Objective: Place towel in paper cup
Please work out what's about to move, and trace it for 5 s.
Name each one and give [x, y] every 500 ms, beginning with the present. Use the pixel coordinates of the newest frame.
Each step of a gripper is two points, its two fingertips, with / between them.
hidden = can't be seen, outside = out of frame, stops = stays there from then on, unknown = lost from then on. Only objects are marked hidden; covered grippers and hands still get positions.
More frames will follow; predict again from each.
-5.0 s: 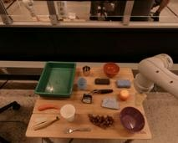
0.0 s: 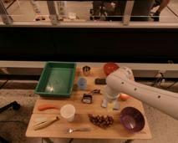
light blue-gray towel: [110, 103] [110, 103] [110, 103] [110, 103] [110, 103] [110, 103] [110, 103] [110, 103] [110, 103] [109, 103] [107, 97]
robot's right gripper: [108, 110]/[100, 92] [104, 109]/[99, 97] [98, 107]/[97, 104] [99, 110]/[95, 101] [104, 114]/[96, 96] [106, 112]/[98, 94] [107, 109]/[100, 92] [111, 107]/[105, 90] [112, 108]/[108, 94] [111, 106]/[109, 98] [108, 96]/[108, 95]

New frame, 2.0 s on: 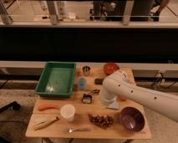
light blue-gray towel: [110, 103] [110, 103] [110, 103] [110, 103] [110, 103] [109, 103] [107, 97] [102, 92] [91, 94] [86, 96] [82, 99]
robot's right gripper: [104, 114]/[96, 96] [106, 112]/[98, 94] [107, 109]/[100, 92] [111, 107]/[105, 90] [112, 108]/[108, 94] [111, 106]/[109, 98] [108, 96]/[108, 95] [106, 90]/[106, 89] [94, 92]/[93, 91] [82, 97]/[81, 95] [72, 102]/[71, 100]

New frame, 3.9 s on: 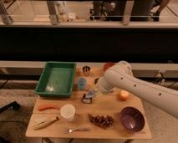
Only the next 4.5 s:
light blue-gray towel: [92, 93] [87, 96] [83, 98] [78, 101] [74, 103] [69, 105] [65, 108] [61, 110] [63, 111] [63, 112]
robot's right gripper: [96, 92]/[96, 91] [84, 95]/[83, 94] [74, 101]/[73, 100] [66, 103]/[65, 101] [67, 104]/[66, 103] [68, 105]/[67, 104] [68, 107]/[65, 103] [71, 112]/[59, 98] [72, 113]/[57, 96] [72, 113]/[58, 96]

